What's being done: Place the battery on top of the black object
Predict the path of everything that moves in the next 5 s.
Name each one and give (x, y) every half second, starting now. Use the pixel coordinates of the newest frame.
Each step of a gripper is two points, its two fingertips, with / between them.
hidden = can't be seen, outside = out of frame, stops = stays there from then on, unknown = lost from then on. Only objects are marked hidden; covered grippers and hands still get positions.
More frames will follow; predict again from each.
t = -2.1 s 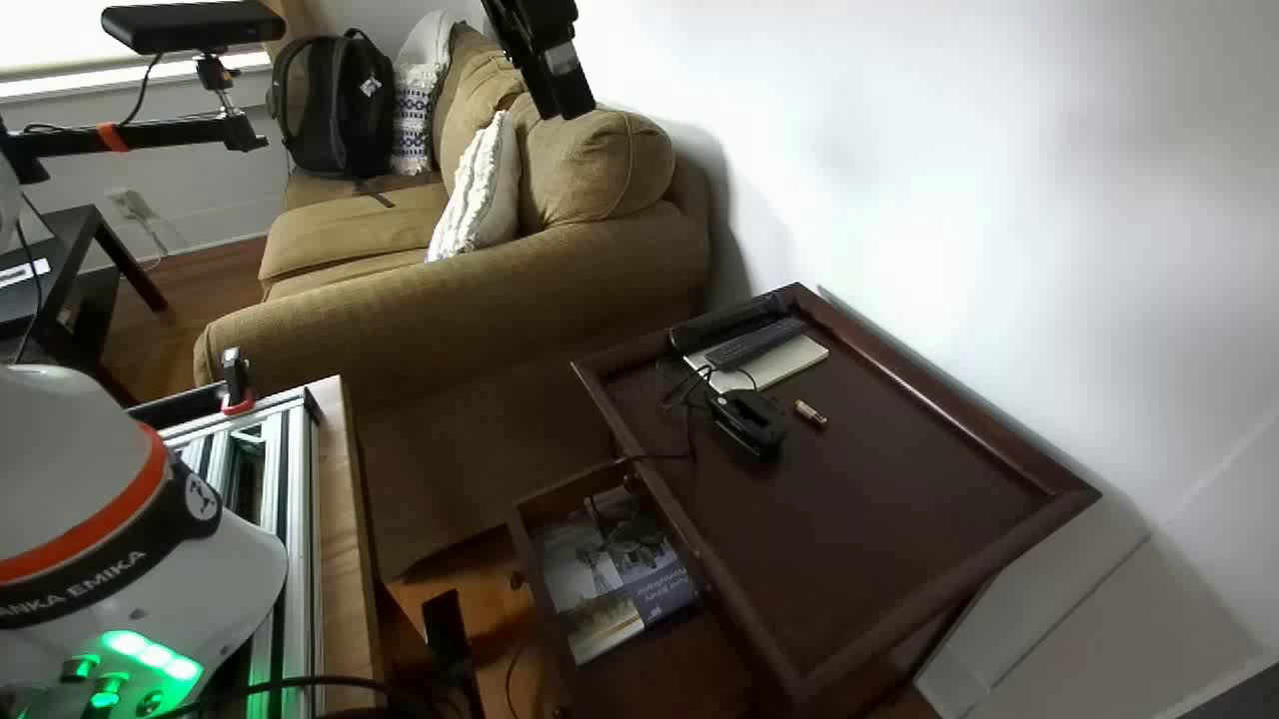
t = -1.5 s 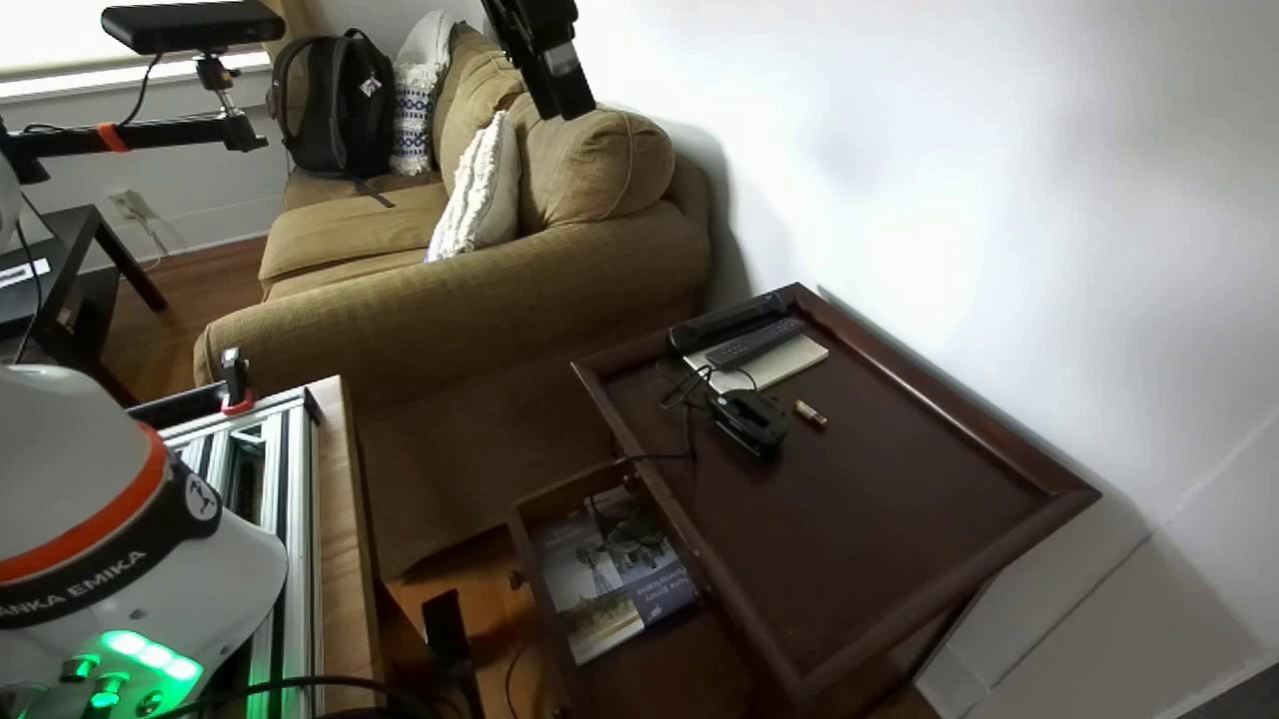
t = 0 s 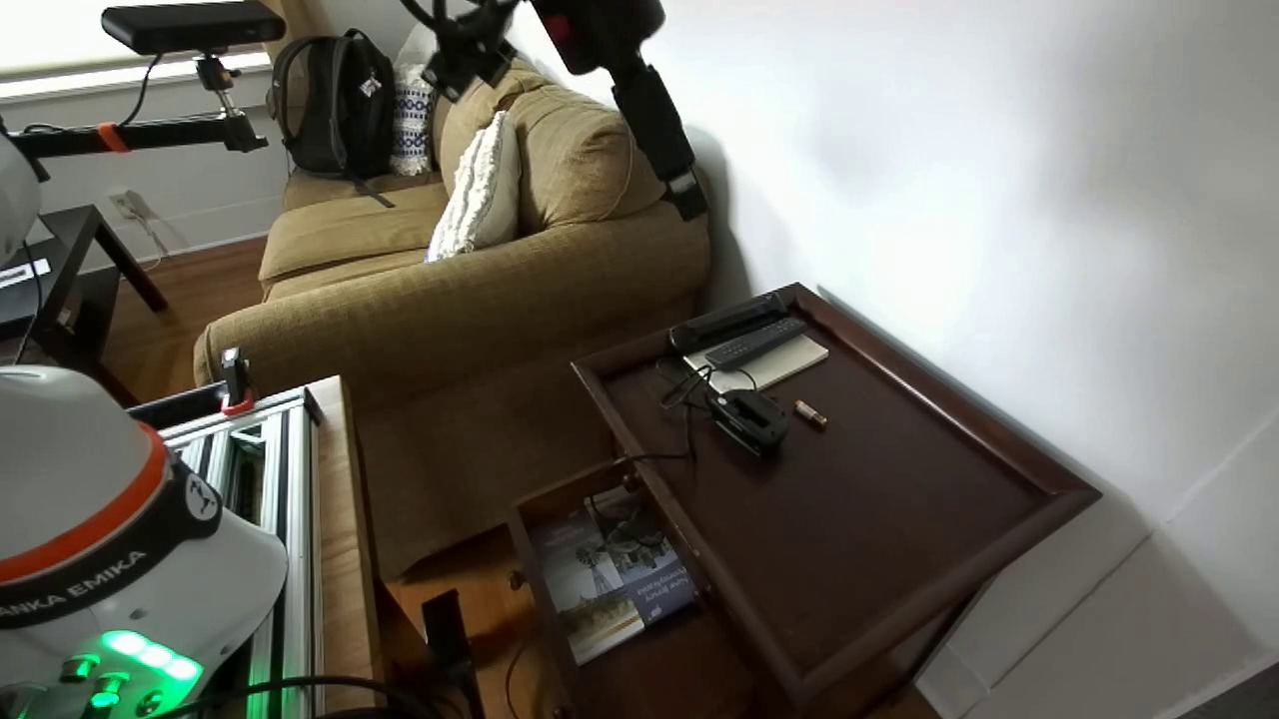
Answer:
gripper: (700, 214)/(679, 178) (736, 316)/(730, 261) (748, 318)/(742, 263) (718, 361)/(725, 302) (739, 368)/(743, 308) (772, 388)/(780, 327) (801, 429)/(812, 372) (805, 423)/(814, 382) (814, 435)/(825, 390) (810, 426)/(817, 403) (802, 430)/(812, 404)

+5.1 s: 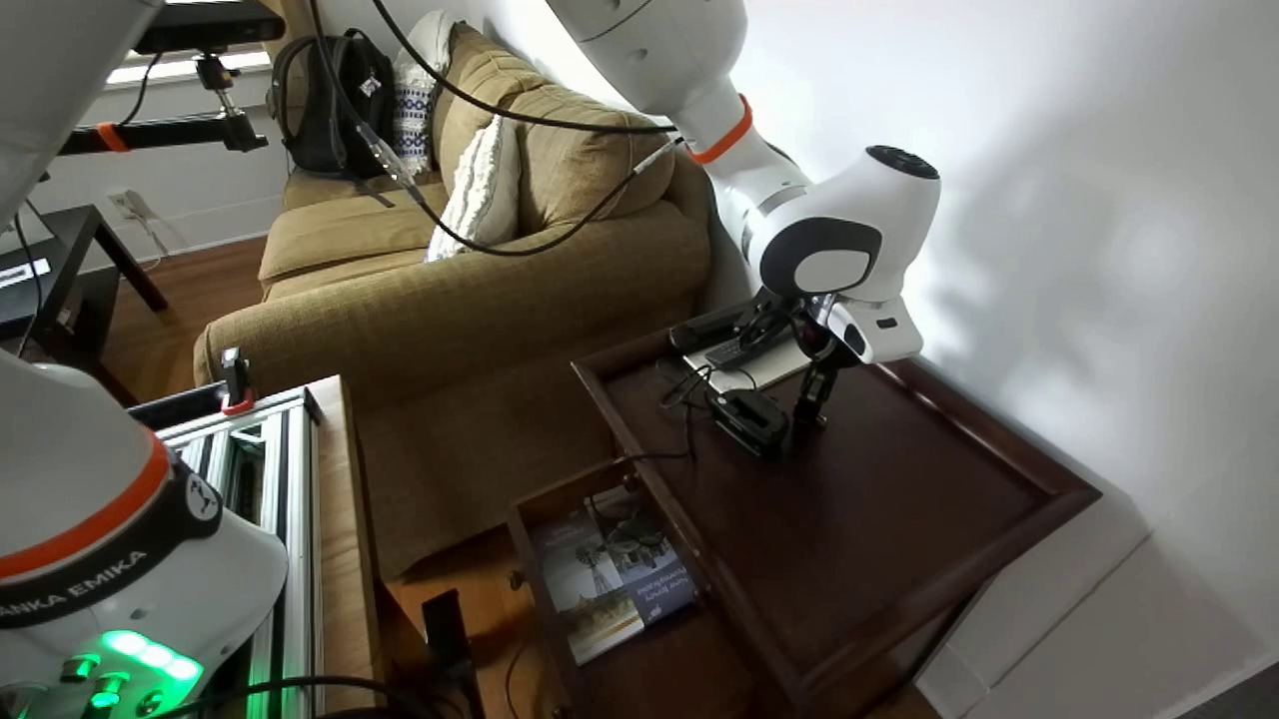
small gold battery: (809, 413) (813, 409) (815, 383) (782, 362) (766, 366) (759, 382) (747, 391) (740, 400) (742, 405) stops
gripper: (802, 429)/(811, 407) (810, 422)/(813, 414) (819, 390)/(823, 382) (771, 368)/(777, 362) (762, 363)/(769, 357) (756, 390)/(765, 385) (741, 397)/(750, 393) (738, 404)/(747, 400) (735, 411)/(743, 407) stops

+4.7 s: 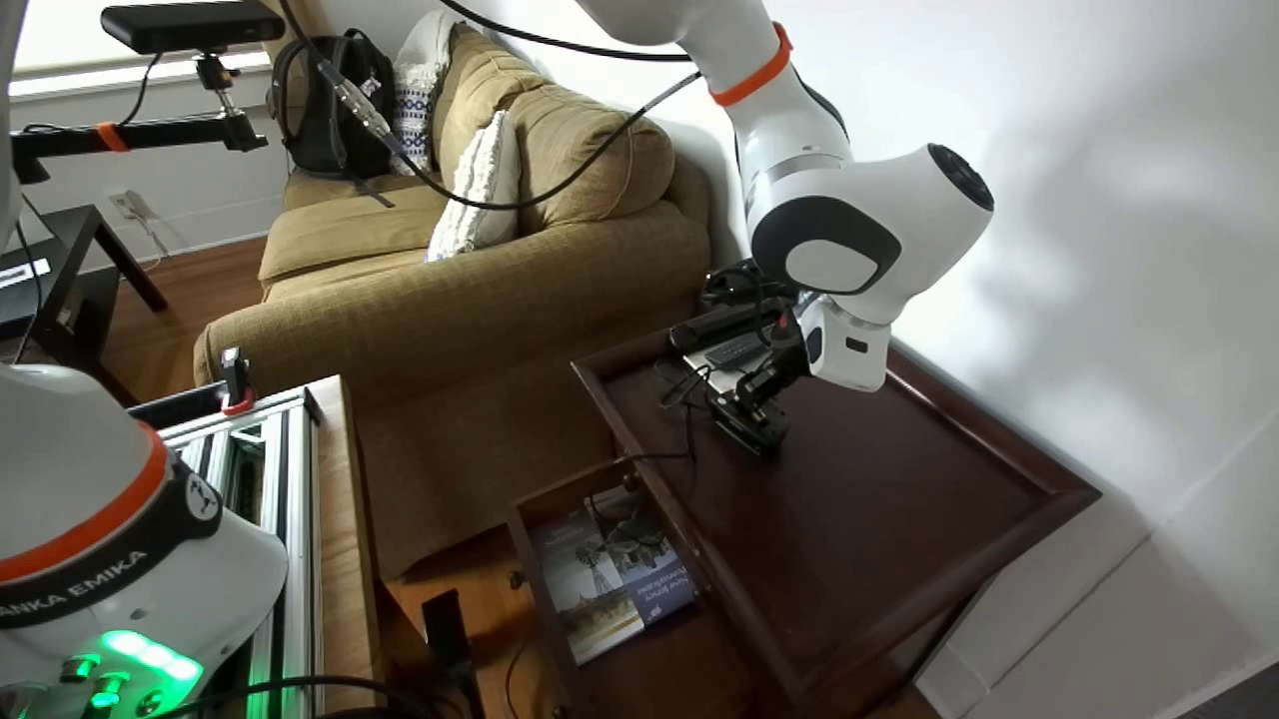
gripper: (742, 413)/(750, 408) (748, 411)/(756, 406) (749, 412)/(757, 406) (749, 412)/(757, 407) (752, 411)/(759, 406) (753, 411)/(760, 406) (751, 410)/(758, 405) (751, 415)/(758, 409) (753, 415)/(759, 410) (751, 417)/(765, 402) (747, 411)/(777, 379)

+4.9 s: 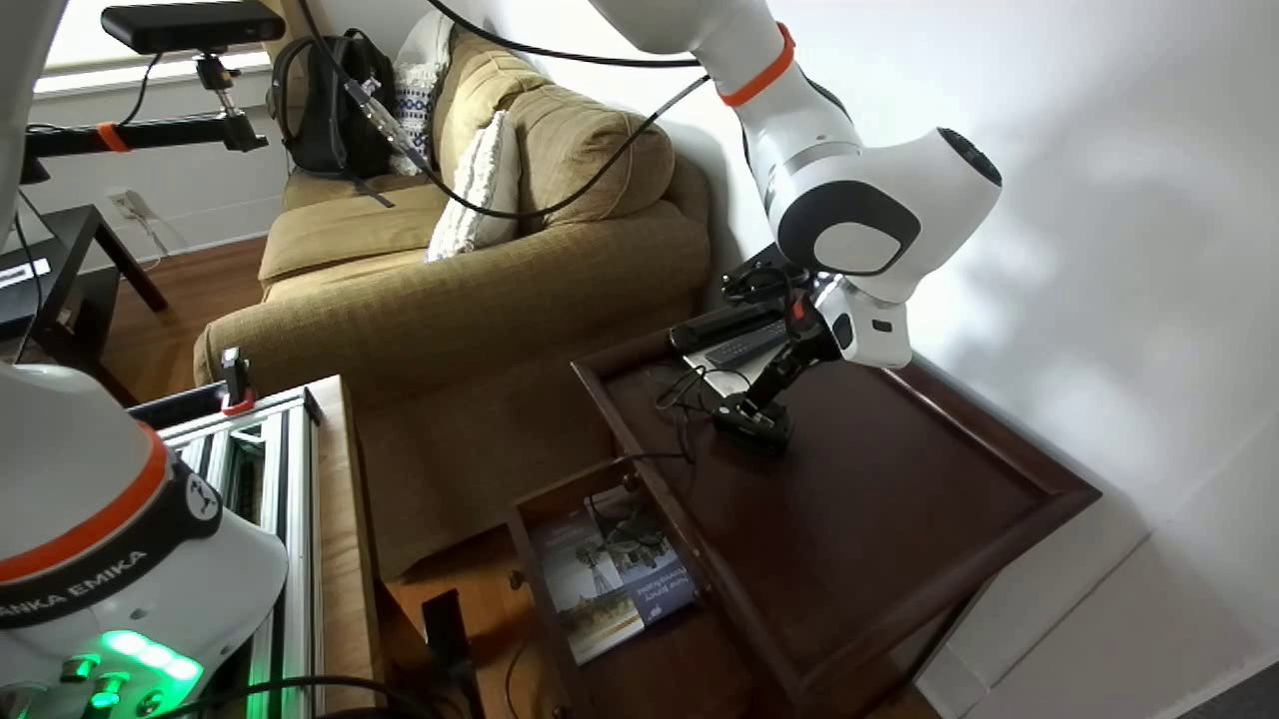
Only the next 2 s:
gripper: (748, 413)/(777, 382) (749, 407)/(773, 371) (782, 373)/(780, 332) (792, 340)/(765, 299) (792, 329)/(760, 288)

